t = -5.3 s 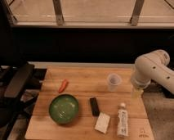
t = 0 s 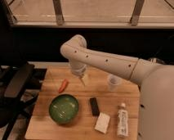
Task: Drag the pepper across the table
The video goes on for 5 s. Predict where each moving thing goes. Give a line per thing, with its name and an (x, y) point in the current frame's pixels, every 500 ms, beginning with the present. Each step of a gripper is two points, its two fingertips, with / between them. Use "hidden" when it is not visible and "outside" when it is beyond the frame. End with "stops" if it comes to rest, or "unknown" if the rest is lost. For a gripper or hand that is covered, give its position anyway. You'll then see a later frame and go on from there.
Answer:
robot's right gripper: (86, 87)/(74, 79) (80, 86)/(67, 79) (76, 85)/(63, 79) (73, 84)/(60, 80) (71, 84)/(59, 80) (69, 85)/(57, 82) (70, 85)/(57, 81) (72, 86)/(58, 84) (70, 87)/(56, 84) (69, 87)/(56, 85) (68, 88)/(55, 86)

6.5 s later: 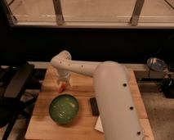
red pepper: (63, 86) (63, 86) (63, 86) (63, 86) (65, 87) (68, 86) (70, 84) (75, 82) (80, 80) (85, 79) (91, 78)
robot's right gripper: (71, 89)/(59, 86) (71, 89)/(59, 86) (72, 89)/(60, 86) (71, 90)/(60, 87) (70, 89)/(64, 87) (69, 87)/(66, 86) (72, 84)/(71, 83) (77, 83)/(76, 82) (81, 81)/(80, 81) (86, 81)/(85, 80) (91, 81)/(89, 80)

